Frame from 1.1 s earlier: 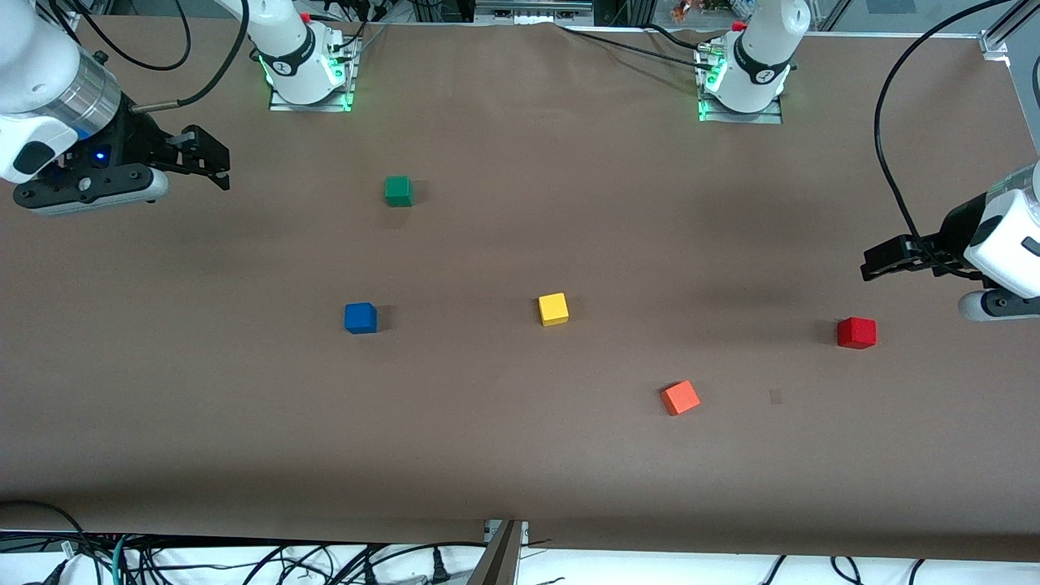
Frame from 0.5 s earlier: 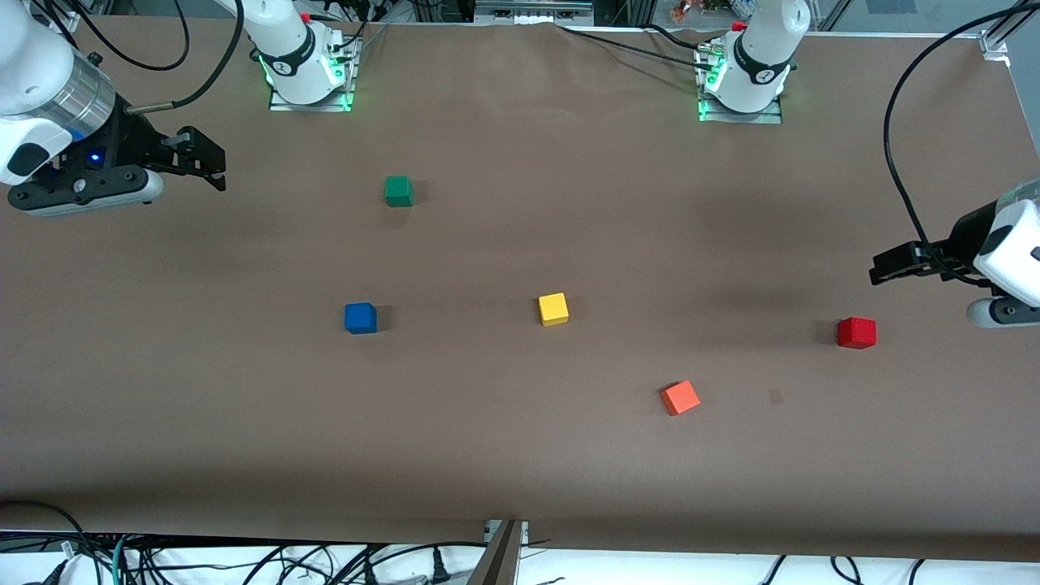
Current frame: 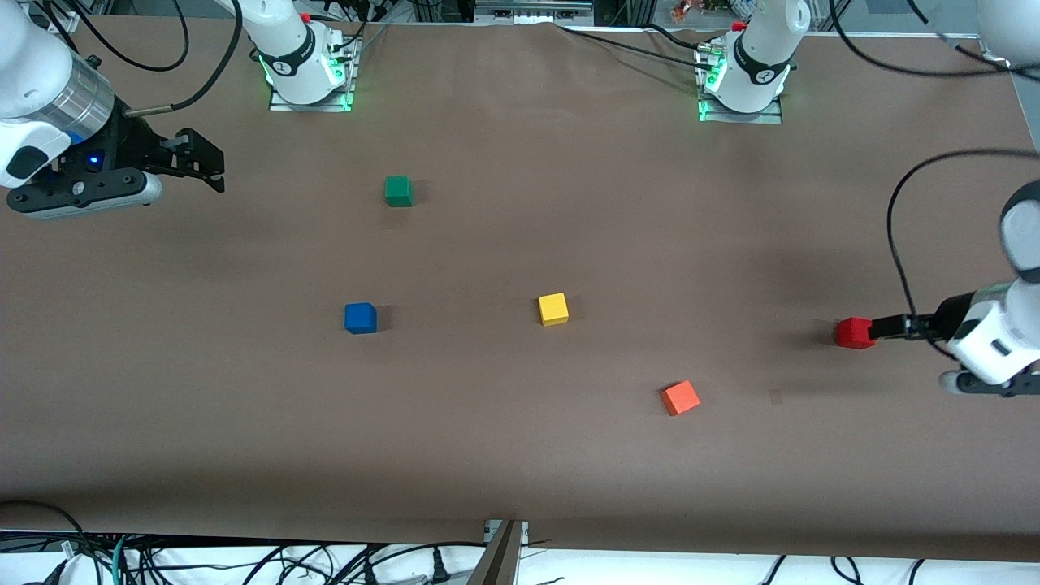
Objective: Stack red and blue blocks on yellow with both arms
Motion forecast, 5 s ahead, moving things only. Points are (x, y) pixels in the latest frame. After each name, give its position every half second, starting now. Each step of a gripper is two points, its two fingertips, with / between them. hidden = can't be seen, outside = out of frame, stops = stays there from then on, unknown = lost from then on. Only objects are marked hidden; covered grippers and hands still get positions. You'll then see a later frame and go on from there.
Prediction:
red block: (856, 333) (856, 333) (856, 333) (856, 333) (853, 336) (817, 341) (692, 333) hidden hidden (554, 299) (554, 299)
robot's left gripper: (872, 333)/(926, 334) (833, 335)/(880, 342) (844, 327)/(889, 337) (842, 327)/(886, 337) (844, 325)/(872, 331) (821, 338)/(847, 344) (669, 319)/(698, 321) (559, 285)/(585, 284) (540, 290)/(565, 288) (540, 294)/(566, 292) (535, 307)/(580, 302)
robot's right gripper: (152, 199)/(220, 188) (154, 201)/(221, 189) (149, 202)/(217, 191) (153, 202)/(221, 191) (150, 199)/(217, 189) (150, 202)/(216, 193) (156, 205)/(221, 195) (185, 226)/(246, 214) (248, 280)/(303, 269) (330, 306)/(378, 301) (335, 319)/(378, 315)

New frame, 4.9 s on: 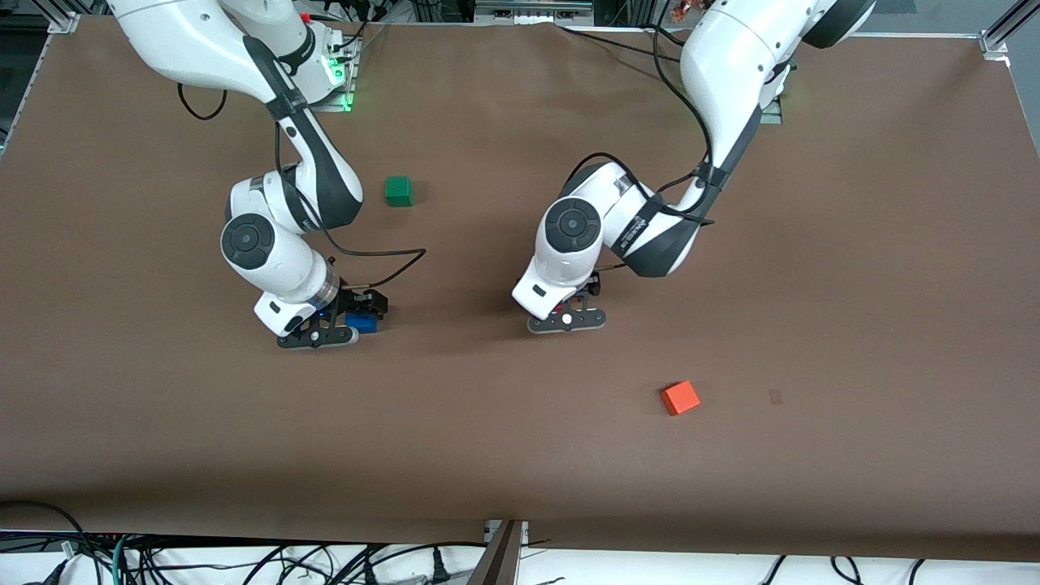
blue block: (361, 317) (361, 317) (379, 308) (455, 288) hidden hidden hidden hidden hidden (548, 291) (548, 291)
robot's left gripper: (533, 301)/(576, 297) (638, 329)/(692, 320) (785, 313)/(845, 308) (900, 261)/(969, 258) (891, 231)/(954, 226) (886, 233)/(948, 228) stops
robot's right gripper: (335, 319)/(378, 315) (349, 322)/(382, 319) (347, 317)/(372, 315) (449, 284)/(478, 284) (508, 286)/(536, 286) (537, 285)/(564, 283) (540, 294)/(566, 292) (541, 293)/(569, 291) (528, 293)/(574, 292) (450, 288)/(503, 297) (311, 256)/(369, 259)

